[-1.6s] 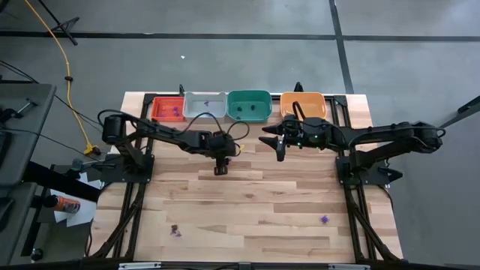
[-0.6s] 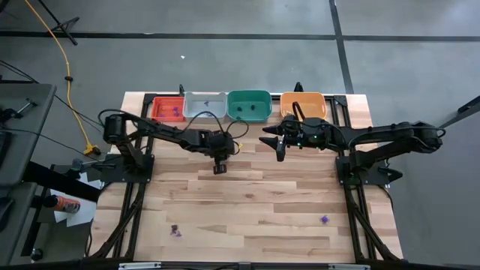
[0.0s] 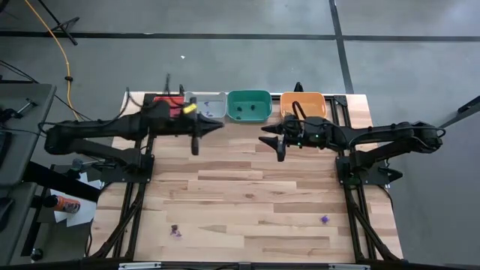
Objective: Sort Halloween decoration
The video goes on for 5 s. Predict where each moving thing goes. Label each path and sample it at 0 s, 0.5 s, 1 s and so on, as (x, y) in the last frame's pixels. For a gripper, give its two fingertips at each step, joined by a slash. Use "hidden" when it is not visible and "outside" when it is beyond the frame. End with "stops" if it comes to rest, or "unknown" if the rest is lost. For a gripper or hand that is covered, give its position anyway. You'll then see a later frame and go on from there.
purple toy bat: (223, 125) (223, 123) (223, 121) (208, 112) hidden (203, 111) stops
robot's left gripper: (223, 125)/(223, 125) (223, 130)/(223, 130) (222, 121)/(222, 121) (202, 98)/(202, 98) (197, 103)/(199, 105) (205, 101)/(210, 103) (205, 126)/(207, 133) (207, 136)/(208, 144) (208, 142)/(206, 149) (202, 177)/(200, 183) (180, 236)/(178, 243)
robot's right gripper: (259, 138)/(262, 130) (258, 142)/(258, 132) (258, 142)/(258, 132) (258, 135)/(260, 126) (258, 135)/(260, 125) (258, 136)/(260, 126) (258, 138)/(260, 129) (258, 140)/(258, 131) (258, 138)/(259, 129) (258, 143)/(259, 135) (259, 149)/(260, 140)

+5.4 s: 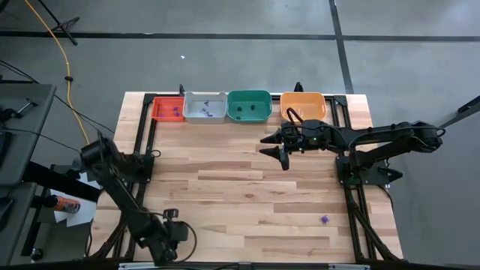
purple toy bat: hidden hidden hidden hidden (240, 141) (237, 139) (235, 133) hidden hidden hidden (204, 116)
robot's left gripper: (179, 234)/(178, 242) (178, 233)/(178, 240) (183, 231)/(183, 231) (214, 167)/(214, 167) (237, 142)/(237, 142) (235, 139)/(235, 139) (233, 122)/(233, 122) (204, 99)/(204, 99) (199, 112)/(199, 112) (196, 109)/(201, 111) (222, 92)/(224, 95)
robot's right gripper: (260, 151)/(261, 142) (260, 152)/(261, 143) (260, 152)/(261, 143) (260, 151)/(261, 142) (258, 146)/(258, 137) (258, 151)/(258, 140) (258, 150)/(258, 140) (258, 141)/(260, 132) stops

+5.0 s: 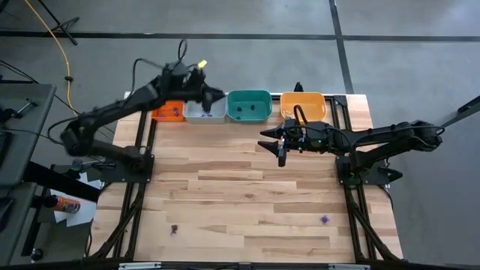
robot's left gripper: (222, 92)/(224, 95) (221, 145)/(221, 145) stops
robot's right gripper: (258, 142)/(260, 134) (258, 144)/(260, 136) (258, 145)/(260, 136) (258, 144)/(260, 136) (259, 140)/(259, 139) (259, 142)/(259, 141) (259, 143)/(259, 143) (265, 179)/(265, 178) (314, 220)/(318, 214) (323, 218)/(328, 215) (322, 219)/(326, 216)

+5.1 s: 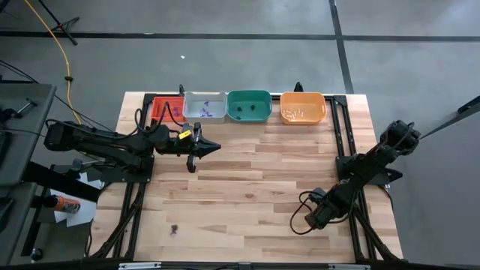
purple toy spider: hidden hidden hidden (256, 154) (247, 132) (247, 134) (247, 133) (247, 131) (247, 128) stops
robot's left gripper: (221, 147)/(221, 147) (221, 147)/(221, 147) (221, 147)/(221, 147) (220, 146)/(220, 146) (220, 138)/(220, 138) (220, 134)/(220, 134) (220, 129)/(220, 129) (230, 123)/(231, 130) (244, 125)/(245, 135) (247, 123)/(249, 132) (247, 122)/(249, 127)
robot's right gripper: (322, 219)/(326, 216) (319, 217)/(319, 217) (289, 178)/(289, 178) (253, 147)/(253, 147) (250, 130)/(250, 130) (250, 133)/(250, 133) (250, 128)/(250, 128) stops

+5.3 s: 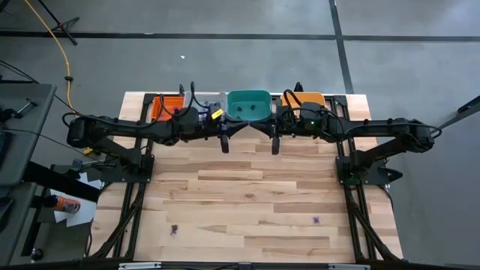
purple toy spider: (247, 125) (239, 122) (207, 116) hidden hidden hidden hidden hidden (173, 110) stops
robot's left gripper: (247, 122)/(248, 123) (241, 123)/(241, 123) (207, 117)/(207, 118) (199, 114)/(199, 114) (178, 102)/(178, 102) (175, 106)/(176, 106) (176, 102)/(182, 102) (197, 98)/(198, 103) (219, 140)/(218, 147) stops
robot's right gripper: (250, 125)/(250, 125) (256, 117)/(257, 115) (270, 121)/(277, 112) (270, 122)/(277, 112) (270, 121)/(277, 113) (272, 124)/(280, 117) (274, 126)/(281, 118) (273, 129)/(279, 120) (265, 136)/(268, 126) (264, 138)/(267, 127) (278, 177)/(279, 172)

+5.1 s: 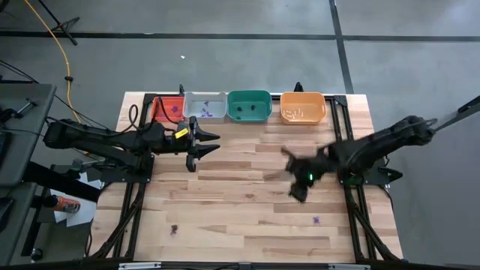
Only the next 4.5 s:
purple toy spider: (317, 220) hidden hidden hidden (281, 184) (267, 167) (250, 146) (245, 135) stops
robot's left gripper: (220, 138)/(220, 145) (220, 138)/(220, 145) (220, 138)/(220, 145) (220, 138)/(220, 145) (217, 129)/(217, 137) (217, 131)/(218, 138) (221, 133)/(222, 141) (239, 130)/(241, 139) (242, 127)/(244, 135) (244, 126)/(247, 133)
robot's right gripper: (287, 192)/(290, 187) (317, 225)/(322, 220) (315, 222)/(321, 218) (315, 220)/(318, 218) (293, 199)/(293, 199) (250, 150)/(250, 150) (244, 139)/(244, 139) (244, 135)/(244, 135) (245, 134)/(245, 134) (245, 132)/(245, 132)

